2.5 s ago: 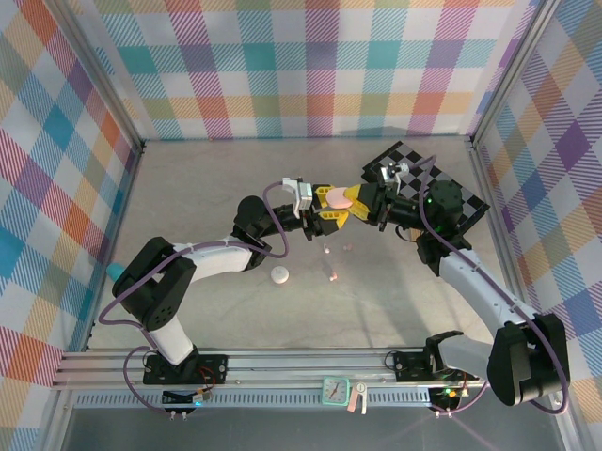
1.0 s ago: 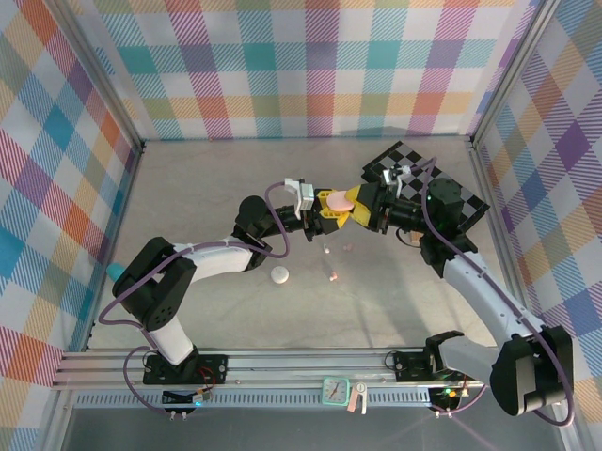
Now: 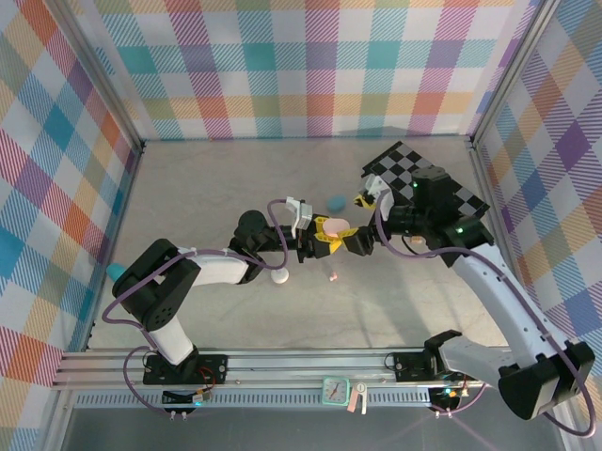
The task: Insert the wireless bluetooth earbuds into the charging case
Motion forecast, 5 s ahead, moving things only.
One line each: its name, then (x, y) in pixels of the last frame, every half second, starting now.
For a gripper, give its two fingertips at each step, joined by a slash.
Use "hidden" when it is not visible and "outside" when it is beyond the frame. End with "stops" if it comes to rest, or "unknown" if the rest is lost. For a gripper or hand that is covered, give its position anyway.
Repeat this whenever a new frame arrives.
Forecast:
pink charging case: (336, 227) (336, 226) (335, 225) (333, 225) (329, 230) (316, 233) (313, 235) stops
robot's left gripper: (341, 229)/(342, 239) (341, 228)/(341, 239) (341, 228)/(341, 238) (339, 231)/(340, 241) (336, 235)/(336, 245) (320, 236)/(321, 247) (318, 239)/(319, 249) stops
robot's right gripper: (340, 234)/(355, 204) (337, 231)/(352, 200) (337, 225)/(355, 194) (337, 209)/(359, 179) (339, 203)/(362, 176) (366, 194)/(387, 200) (349, 226)/(360, 235) (331, 254)/(341, 260) (326, 266)/(337, 271) (324, 269)/(334, 274) (326, 272)/(333, 275)

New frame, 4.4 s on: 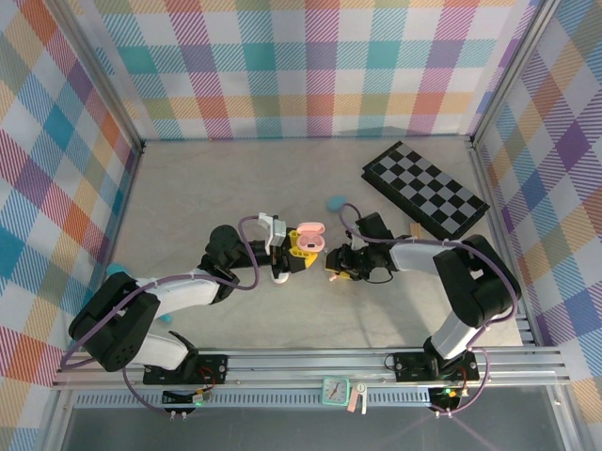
pink charging case: (310, 238) (310, 238) (310, 238) (311, 238) (313, 238) (316, 233) (320, 229) stops
first pink earbud: (333, 277) (331, 278) (331, 279) (348, 268) (359, 268) (358, 256) hidden hidden hidden hidden hidden
robot's left gripper: (315, 241)/(316, 252) (315, 242)/(316, 252) (315, 242)/(316, 253) (315, 241)/(317, 252) (316, 243)/(317, 253) (318, 235)/(321, 245) (320, 232)/(324, 242) stops
robot's right gripper: (325, 268)/(335, 273) (325, 272)/(333, 275) (329, 274)/(333, 276) (348, 262)/(352, 263) (364, 266)/(367, 268) (358, 243)/(362, 246) (331, 228)/(335, 229) (319, 227)/(324, 228) stops

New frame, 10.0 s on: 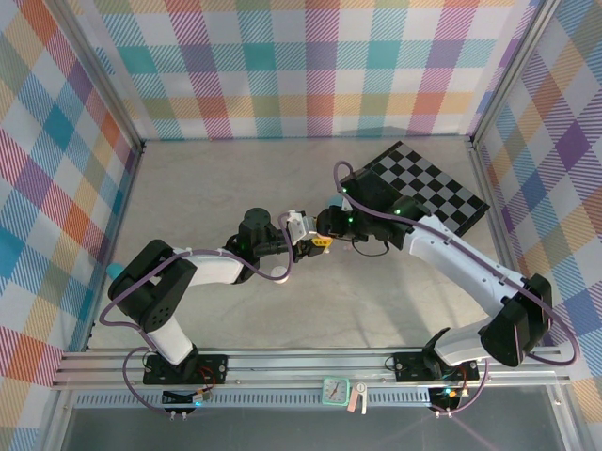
pink charging case: (326, 228) (318, 228) (310, 228) (310, 230) (309, 230) (309, 230) (309, 230) (309, 232) (312, 230) stops
robot's left gripper: (329, 229)/(332, 240) (318, 228)/(322, 238) (311, 229)/(315, 239) (310, 230)/(314, 241) (310, 231)/(314, 242) (310, 231)/(314, 242) (310, 231)/(314, 242) (310, 234)/(314, 244) (311, 231)/(315, 241) stops
robot's right gripper: (320, 227)/(332, 229) (352, 231)/(365, 233) (355, 236)/(364, 243) (347, 243)/(353, 247) (344, 243)/(350, 247) (343, 243)/(347, 246) (341, 240)/(344, 242) (348, 240)/(351, 241) (340, 231)/(344, 231) (326, 225)/(330, 224) (324, 230)/(328, 229)

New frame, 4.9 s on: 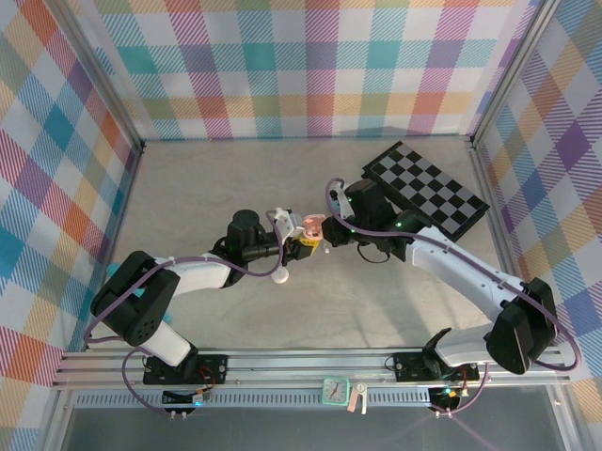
pink charging case: (314, 228) (315, 228) (315, 228) (315, 228) (316, 226) (316, 225) (316, 225) (316, 225) (317, 225) (322, 221) (326, 217)
robot's left gripper: (314, 231)/(318, 241) (315, 233)/(318, 242) (315, 233)/(319, 243) (315, 233)/(319, 243) (317, 231)/(321, 241) (317, 228)/(321, 238) (317, 228)/(321, 238) (317, 228)/(321, 238) (318, 223)/(322, 233) (318, 219)/(322, 230) (311, 214)/(322, 241)
robot's right gripper: (324, 229)/(328, 228) (322, 230)/(327, 229) (319, 231)/(326, 229) (319, 232)/(325, 230) (315, 231)/(325, 228) (318, 228)/(335, 222) (311, 207)/(329, 205) (316, 216)/(335, 215) (321, 219)/(332, 227) (313, 213)/(316, 220) (322, 213)/(325, 217)

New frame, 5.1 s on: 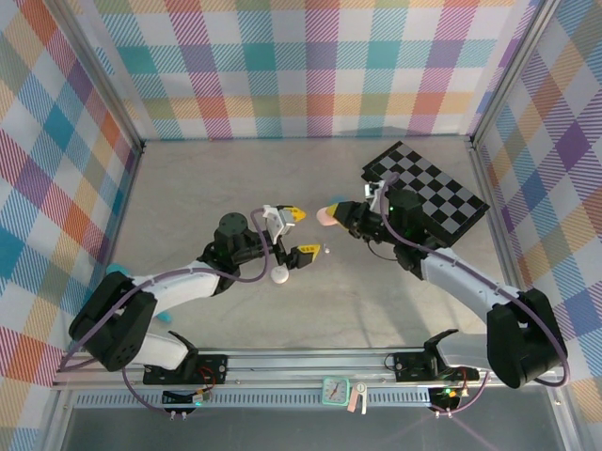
pink charging case: (327, 216) (357, 230) (363, 231) (363, 232) (363, 232) (363, 232) (363, 232) (363, 232) (363, 232) hidden hidden
white round charging case: (279, 274) (279, 274) (279, 274) hidden hidden hidden hidden hidden hidden (322, 215) (324, 214)
robot's left gripper: (306, 217)/(319, 246) (280, 242)/(302, 266) (268, 246)/(296, 263) (271, 243)/(289, 270) (275, 257)/(285, 284) (274, 265)/(281, 287) (276, 269)/(281, 283) (292, 254)/(302, 264) (306, 226)/(317, 221) (319, 222)/(327, 213) (320, 220)/(327, 210)
robot's right gripper: (330, 211)/(333, 214) (357, 225)/(361, 230) (362, 217)/(377, 228) (370, 211)/(393, 218) (372, 223)/(396, 230) (372, 225)/(396, 232) (373, 224)/(396, 231) (371, 223)/(393, 227) (360, 242)/(379, 234) (334, 243)/(351, 231) (322, 224)/(337, 211)

